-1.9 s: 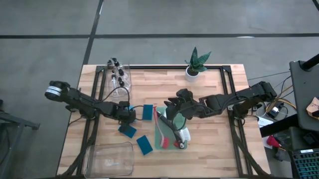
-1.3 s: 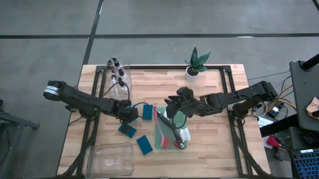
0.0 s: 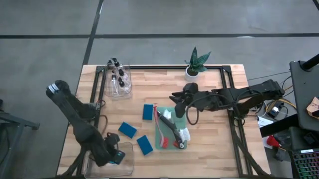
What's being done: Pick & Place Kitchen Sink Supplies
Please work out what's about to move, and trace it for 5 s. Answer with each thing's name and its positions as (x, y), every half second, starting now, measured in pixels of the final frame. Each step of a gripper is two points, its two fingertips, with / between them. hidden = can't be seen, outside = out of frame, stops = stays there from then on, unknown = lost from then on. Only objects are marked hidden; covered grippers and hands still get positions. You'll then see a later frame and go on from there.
dark blue sponge: (127, 130) (127, 130) (127, 130) (127, 130) (127, 130) (127, 130) (127, 130) (127, 130) (127, 128) (128, 126) (120, 146)
robot's left gripper: (117, 159)/(117, 159) (117, 159)/(117, 159) (117, 161)/(120, 163) (126, 147)/(130, 149) (118, 120)/(124, 123) (118, 123)/(123, 125) (118, 124)/(123, 126) (121, 125)/(123, 126) (124, 126)/(124, 126) (122, 120)/(122, 120) (112, 144)/(112, 144)

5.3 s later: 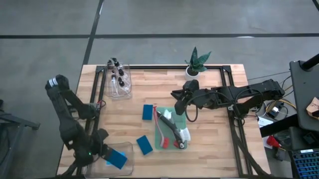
dark blue sponge: (148, 112) (148, 112) (148, 112) (148, 112) (148, 112) (148, 112) (148, 112) (148, 112) (148, 112) (141, 119) (133, 128)
robot's left gripper: (109, 153)/(109, 153) (109, 154)/(109, 154) (106, 154)/(109, 155) (116, 138)/(120, 139) (127, 107)/(132, 108) (134, 104)/(139, 104) (140, 112)/(145, 113) (143, 115)/(147, 116) (144, 115)/(145, 115) (138, 117)/(138, 117) (128, 127)/(128, 127)

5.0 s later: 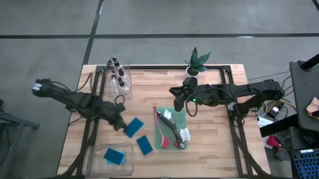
dark blue sponge: (133, 128) (113, 152) (108, 156) stops
dark blue sponge: (145, 145) (145, 145) (145, 145) (145, 145) (145, 145) (145, 145) (145, 145) (145, 145) (144, 144) (143, 142) (126, 149)
robot's left gripper: (128, 127)/(128, 127) (104, 150)/(104, 150) (104, 154)/(104, 154) (104, 154)/(104, 156) (113, 144)/(115, 149) (135, 123)/(137, 126) (139, 128)/(143, 133) (141, 134)/(144, 139) (142, 135)/(143, 139) (143, 134)/(143, 134) (132, 132)/(132, 132)

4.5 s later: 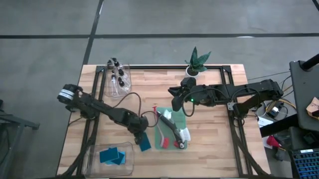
dark blue sponge: (143, 142) (126, 149) (109, 156) stops
robot's left gripper: (143, 134)/(143, 134) (132, 132)/(132, 132) (111, 146)/(111, 146) (110, 151)/(110, 152) (110, 148)/(110, 152) (136, 128)/(136, 128) (138, 102)/(138, 102) (124, 98)/(124, 98) (117, 95)/(117, 95) (117, 95)/(117, 95) (121, 97)/(121, 97)
robot's right gripper: (168, 90)/(169, 89) (168, 90)/(169, 89) (168, 90)/(169, 89) (169, 89)/(170, 88) (169, 88)/(170, 87) (161, 93)/(161, 93) (173, 88)/(173, 88) (187, 91)/(187, 91) (199, 94)/(199, 94) (202, 98)/(202, 98) (201, 98)/(201, 98)

